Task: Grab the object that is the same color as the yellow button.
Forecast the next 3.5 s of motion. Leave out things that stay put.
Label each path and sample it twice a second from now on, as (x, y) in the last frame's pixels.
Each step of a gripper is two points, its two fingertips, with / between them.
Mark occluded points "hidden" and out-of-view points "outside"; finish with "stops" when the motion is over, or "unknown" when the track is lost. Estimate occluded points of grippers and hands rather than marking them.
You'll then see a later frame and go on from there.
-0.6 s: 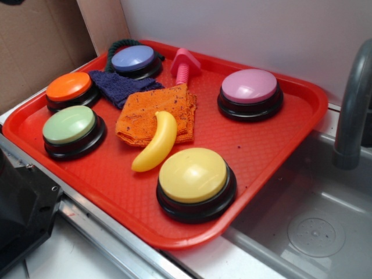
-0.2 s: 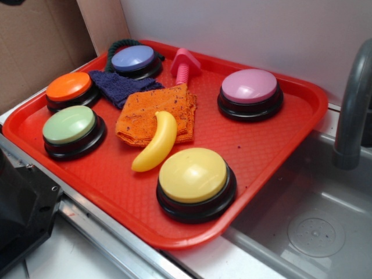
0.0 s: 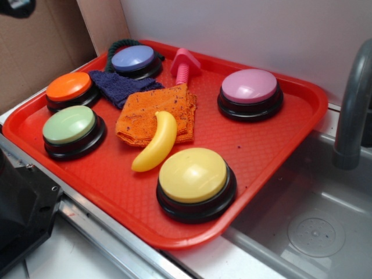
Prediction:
yellow toy banana: (158, 143) (158, 143) (158, 143) (159, 143) (160, 143) (161, 142) (148, 123) (114, 62)
robot's right gripper: outside/(28, 12) (50, 56)/(95, 53) (111, 93)/(157, 87) (150, 132)/(197, 129) (155, 146)/(201, 141) (165, 147)/(195, 143) (153, 123)/(182, 123) (116, 46)/(142, 49)

